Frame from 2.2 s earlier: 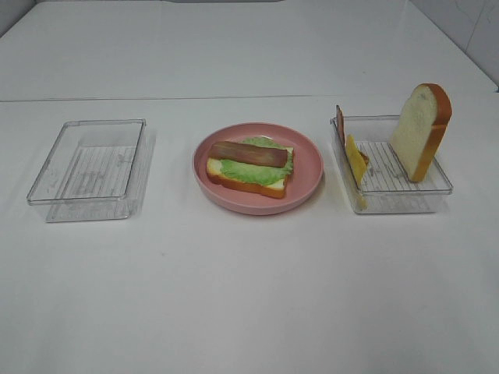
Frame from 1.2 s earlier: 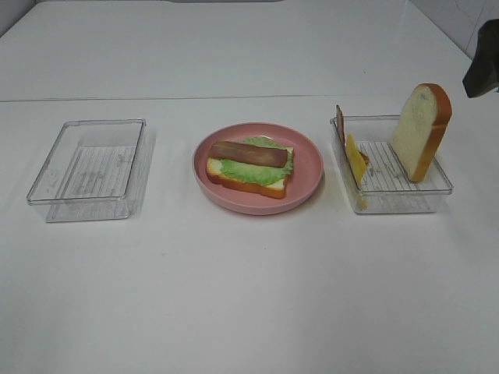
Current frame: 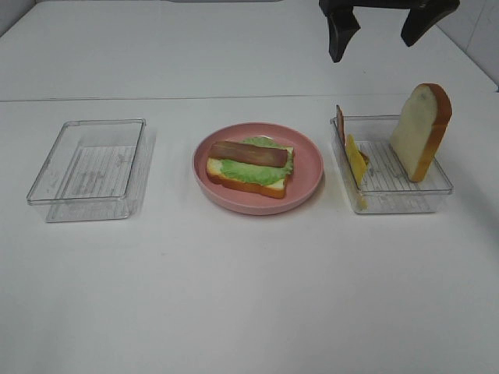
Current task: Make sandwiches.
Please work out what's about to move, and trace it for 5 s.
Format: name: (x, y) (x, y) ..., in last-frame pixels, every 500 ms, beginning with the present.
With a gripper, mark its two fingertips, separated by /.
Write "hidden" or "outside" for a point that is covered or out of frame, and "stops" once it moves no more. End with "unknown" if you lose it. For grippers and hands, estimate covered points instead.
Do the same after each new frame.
bacon strip: (349, 143) (349, 143) (349, 143) (349, 143) (349, 143) (350, 142) (365, 80) (278, 101) (206, 143) (216, 150) (235, 152)
black robot gripper: (336, 62)/(408, 46) (316, 99)/(379, 84) (306, 129)/(365, 114) (306, 142)/(358, 126) (330, 134)/(349, 126) (342, 128)/(347, 123) (362, 58)/(368, 54) (283, 75)/(290, 70) (208, 119)/(215, 113) (222, 130)/(229, 125) (248, 135)/(254, 129)

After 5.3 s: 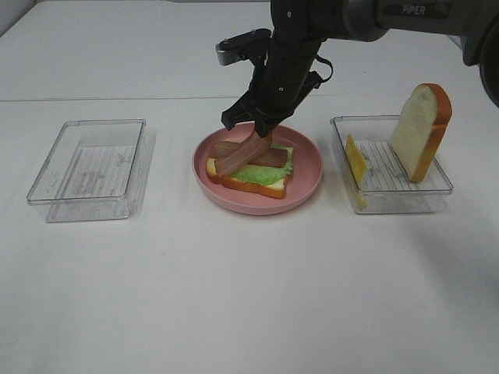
yellow cheese slice: (356, 160) (356, 160) (356, 160) (356, 160) (356, 160) (356, 160) (359, 161) (331, 126) (278, 117) (220, 140) (228, 154)
black robot gripper: (261, 137)/(267, 132) (250, 147)/(283, 129) (266, 135)/(320, 106) (308, 123)/(367, 93) (334, 146)/(395, 122) (334, 175)/(384, 156) (356, 169)/(362, 163) (331, 132)/(337, 125) (280, 121)/(286, 114) (225, 142)/(231, 134) (241, 150)/(247, 143)

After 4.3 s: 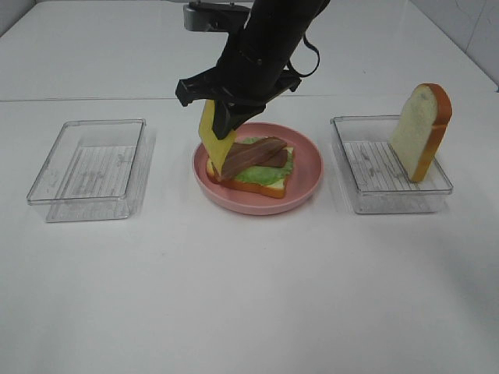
yellow cheese slice: (217, 136) (226, 150) (234, 157) (241, 157) (244, 161) stops
white bread slice: (420, 132) (420, 132) (420, 132) (420, 132) (420, 132) (420, 132) (420, 132) (420, 132) (420, 132) (418, 131) (419, 100)
black robot gripper: (220, 139)/(226, 132) (235, 148)/(242, 140) (248, 151)/(255, 143) (249, 147)/(269, 133) (246, 137)/(299, 106) (320, 96)/(380, 70) (381, 75)/(447, 55) (409, 77)/(477, 64) (400, 105)/(454, 95) (411, 110)/(441, 100) (419, 79)/(441, 68)

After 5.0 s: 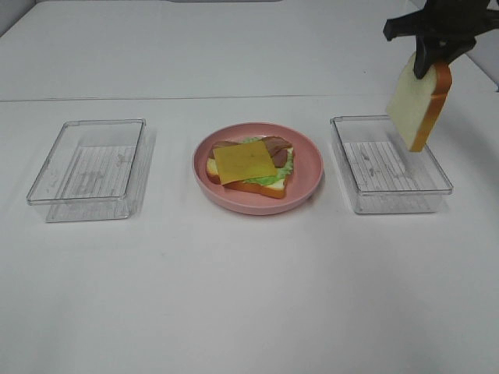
white bread slice: (419, 100) (368, 68) (271, 100) (260, 115) (248, 131) (239, 147) (246, 156) stops
black robot gripper: (419, 79)/(441, 68) (373, 43)/(399, 34) (276, 73)/(301, 62) (266, 90)/(291, 80) (256, 107)/(281, 98) (247, 123)/(275, 115) (278, 109)/(321, 93) (330, 32)/(388, 9) (405, 79)/(474, 50) outside outside

